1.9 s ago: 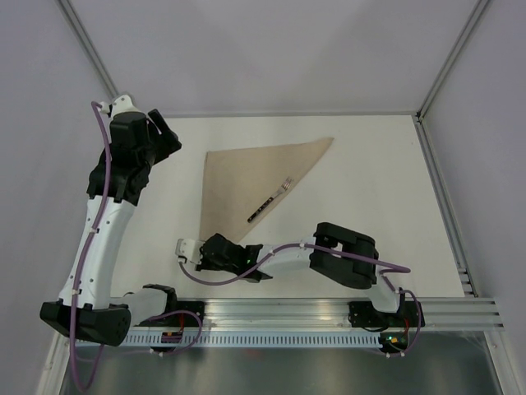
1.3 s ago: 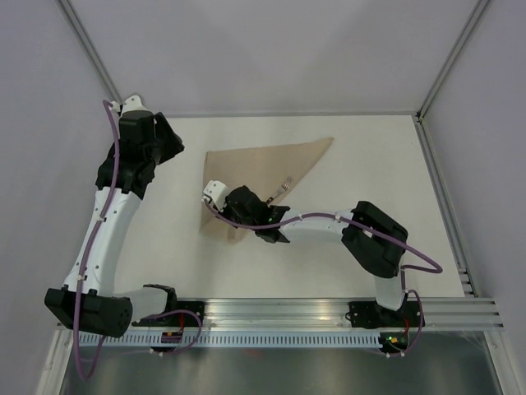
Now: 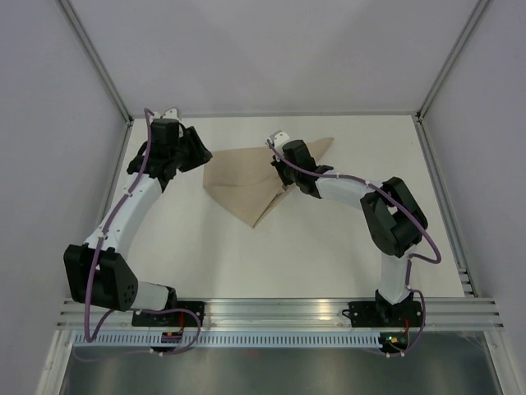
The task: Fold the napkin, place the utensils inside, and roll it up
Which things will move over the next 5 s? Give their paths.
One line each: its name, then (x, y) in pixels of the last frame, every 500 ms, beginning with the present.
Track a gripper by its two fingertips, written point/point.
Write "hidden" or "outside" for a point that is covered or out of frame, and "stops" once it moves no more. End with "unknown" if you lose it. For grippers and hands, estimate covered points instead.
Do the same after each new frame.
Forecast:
robot's left gripper: (200, 159)/(211, 155) (218, 167)/(229, 164) (227, 172)/(238, 169) (231, 176)/(243, 173) (234, 179)/(246, 176) (240, 181)/(253, 178) (242, 180)/(255, 178) (242, 180)/(255, 177) (242, 180)/(255, 177) (241, 180)/(254, 177) (230, 161)/(243, 156)
robot's right gripper: (282, 171)/(282, 171) (287, 172)/(287, 172) (291, 171)/(291, 171) (294, 173)/(294, 173) (294, 169)/(300, 166) (319, 138)/(330, 139) (325, 145)/(335, 150) (324, 142)/(331, 147) (327, 143)/(329, 145) (326, 142)/(326, 142) (297, 135)/(297, 135)

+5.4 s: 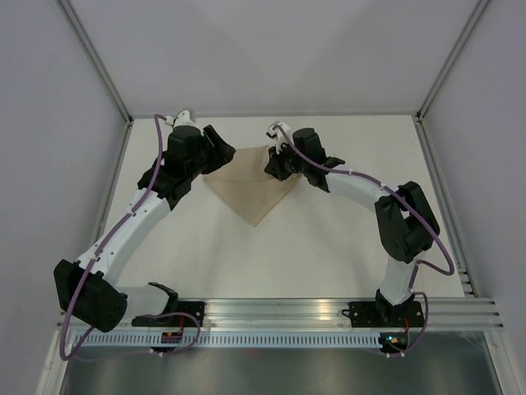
robot's left gripper: (220, 156)/(233, 149) (220, 156)/(233, 149) (224, 173)/(232, 169) (277, 188)/(278, 188) (293, 179)/(293, 179) (293, 177)/(293, 177) (293, 177)/(293, 177) (286, 185)/(287, 184) (275, 177)/(277, 175) (242, 169)/(243, 169) (235, 182)/(236, 181)
robot's right gripper: (266, 169)/(266, 169) (260, 185)/(260, 185) (274, 151)/(274, 151) (291, 139)/(291, 139) (291, 140)/(291, 140) (290, 134)/(290, 134) (290, 135)/(290, 135) (288, 135)/(288, 135) (288, 135)/(288, 135) (272, 164)/(272, 164) (263, 189)/(263, 189)

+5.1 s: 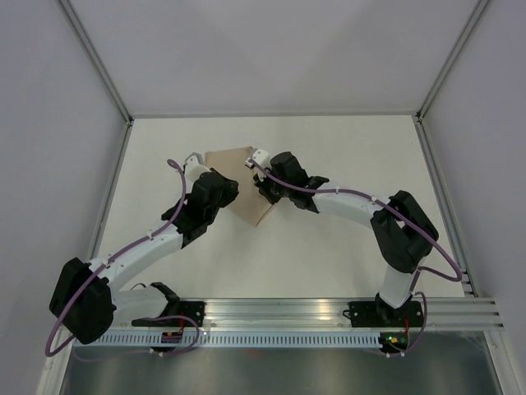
robot's left gripper: (234, 183)/(236, 182) (232, 185)/(235, 183) (230, 188)/(236, 184) (227, 185)/(237, 178) (254, 190)/(264, 187) (263, 200)/(273, 199) (263, 206)/(271, 205) (265, 185)/(277, 187) (276, 187)/(290, 195) (275, 192)/(288, 202) (273, 199)/(283, 208)
robot's right gripper: (260, 191)/(260, 191) (257, 200)/(257, 200) (252, 208)/(258, 199) (253, 215)/(260, 205) (279, 177)/(290, 167) (290, 170)/(301, 162) (295, 173)/(306, 166) (303, 159)/(314, 154) (324, 151)/(336, 148) (332, 156)/(343, 154) (336, 157)/(348, 155)

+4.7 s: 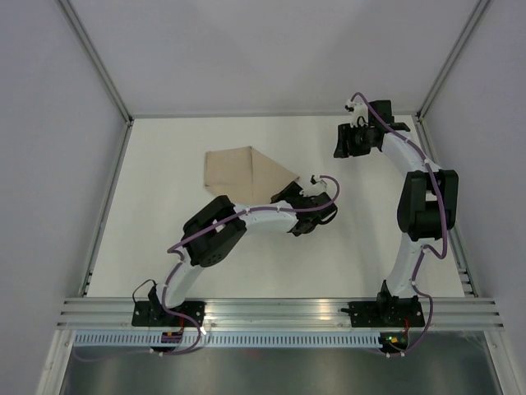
beige cloth napkin: (248, 180) (248, 180) (248, 180) (248, 180) (248, 180) (249, 181) (252, 184) (259, 194) stops
robot's left gripper: (273, 197)/(285, 207) (272, 200)/(282, 207) (271, 199)/(278, 204) (273, 198)/(278, 202) (274, 198)/(277, 201) (275, 199)/(275, 199) (280, 207)/(280, 207) (288, 227)/(288, 227) (280, 224)/(287, 230) (274, 218)/(283, 227) (283, 220)/(290, 230)
robot's right gripper: (335, 155)/(347, 153) (336, 158)/(347, 156) (337, 157)/(347, 156) (337, 158)/(347, 157) (337, 158)/(346, 157) (337, 158)/(346, 158) (337, 166)/(346, 164) (340, 169)/(349, 166) (340, 173)/(348, 169) (340, 173)/(349, 169) (347, 174)/(356, 171)

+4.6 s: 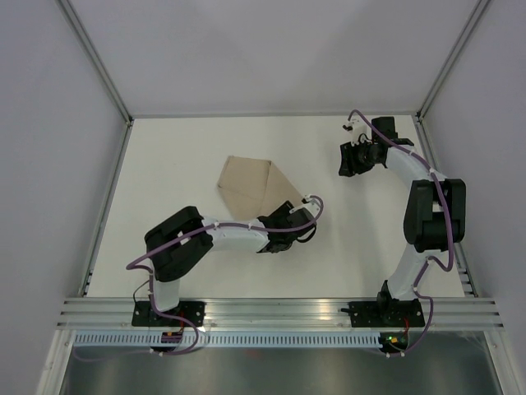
beige cloth napkin: (260, 194) (260, 194) (260, 194) (259, 194) (258, 193) (259, 193) (264, 199) (271, 208) stops
robot's left gripper: (274, 217)/(284, 227) (282, 219)/(289, 228) (280, 218)/(285, 226) (280, 218)/(284, 224) (281, 216)/(284, 221) (285, 218)/(285, 218) (290, 224)/(290, 224) (292, 236)/(292, 236) (290, 239)/(290, 239) stops
robot's right gripper: (340, 173)/(349, 170) (349, 174)/(358, 171) (352, 175)/(361, 173) (353, 175)/(361, 173) (354, 176)/(362, 174) (353, 176)/(361, 174) (353, 175)/(360, 174) (353, 184)/(360, 177) (325, 226)/(329, 211) (300, 246)/(301, 230) (296, 243)/(297, 228)

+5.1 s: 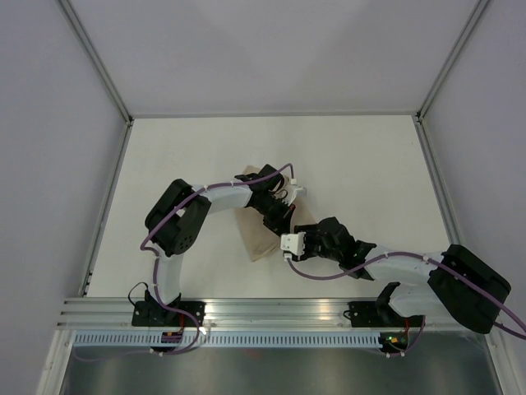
robot's left gripper: (289, 240)/(289, 240) (288, 241)/(288, 241) (288, 241)/(288, 241) (285, 222)/(291, 226) (242, 184)/(254, 185) (215, 181)/(228, 181) (255, 207)/(268, 216) (274, 226)/(285, 240) (273, 232)/(282, 248) (272, 235)/(278, 244) (278, 241)/(278, 241)
robot's right gripper: (294, 243)/(295, 228) (292, 246)/(292, 235) (290, 239)/(290, 239) (289, 244)/(289, 244) (284, 247)/(284, 247) (285, 236)/(285, 236) (286, 239)/(286, 239) (287, 243)/(287, 243) stops

